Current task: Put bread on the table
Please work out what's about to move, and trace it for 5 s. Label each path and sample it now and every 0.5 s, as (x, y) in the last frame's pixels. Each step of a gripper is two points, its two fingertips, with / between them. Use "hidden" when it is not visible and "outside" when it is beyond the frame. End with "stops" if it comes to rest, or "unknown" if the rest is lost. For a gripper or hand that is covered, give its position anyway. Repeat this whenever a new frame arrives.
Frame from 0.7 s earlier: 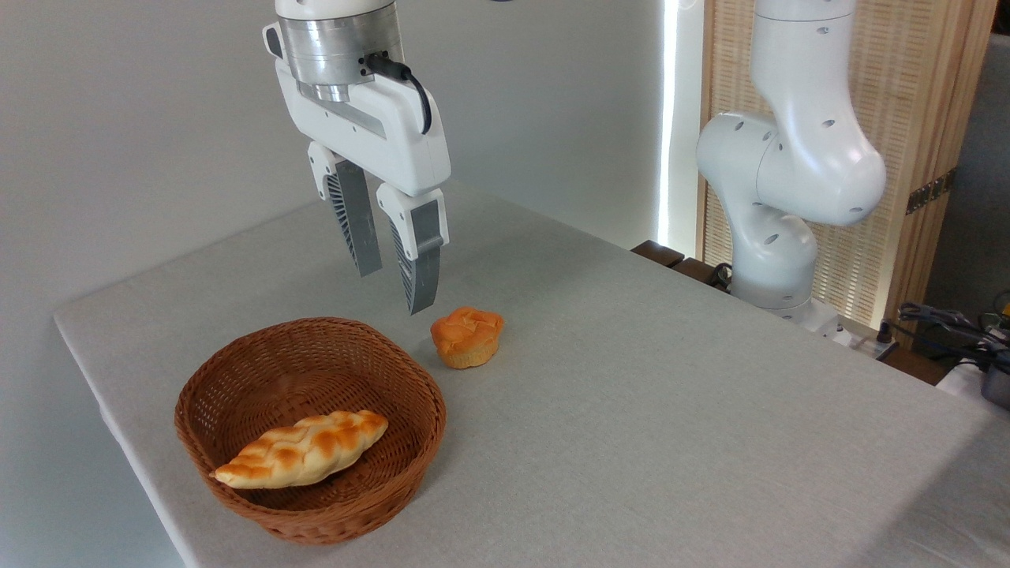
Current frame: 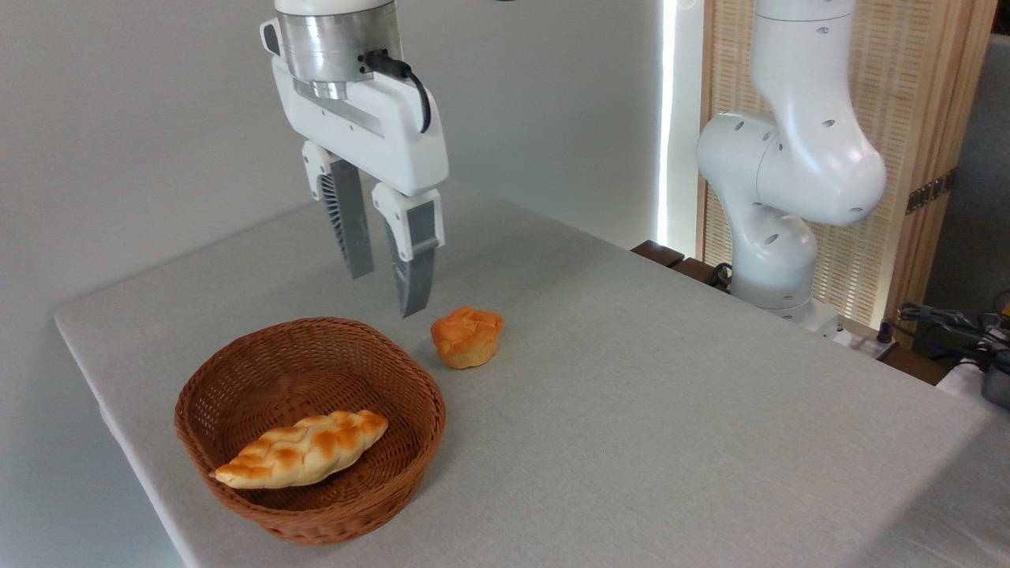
braided bread loaf: (300, 450) (300, 450) (300, 450) (300, 450) (300, 450) (300, 451) (299, 449) (290, 410) (402, 352) (532, 349) (547, 363)
robot gripper: (361, 276)/(413, 314) (307, 330)/(360, 369) (267, 382)/(316, 419) (280, 410)/(314, 445) (290, 425)/(319, 462) (297, 432)/(325, 470) (300, 432)/(318, 459) (290, 394)/(308, 413) (396, 334)/(419, 354) (524, 335)/(548, 355) (538, 351)/(561, 373)

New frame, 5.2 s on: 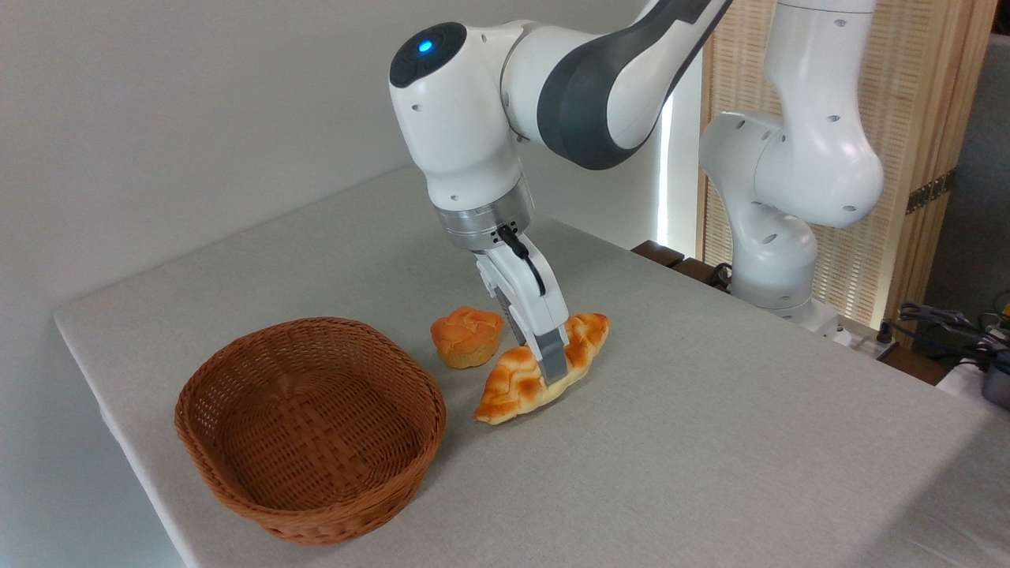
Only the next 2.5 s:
braided bread loaf: (541, 369) (552, 387) stops
robot gripper: (532, 358)/(555, 380) (469, 325)/(513, 364) (344, 259)/(401, 300) (355, 261)/(410, 298) (363, 263)/(416, 298) (365, 265)/(418, 300)

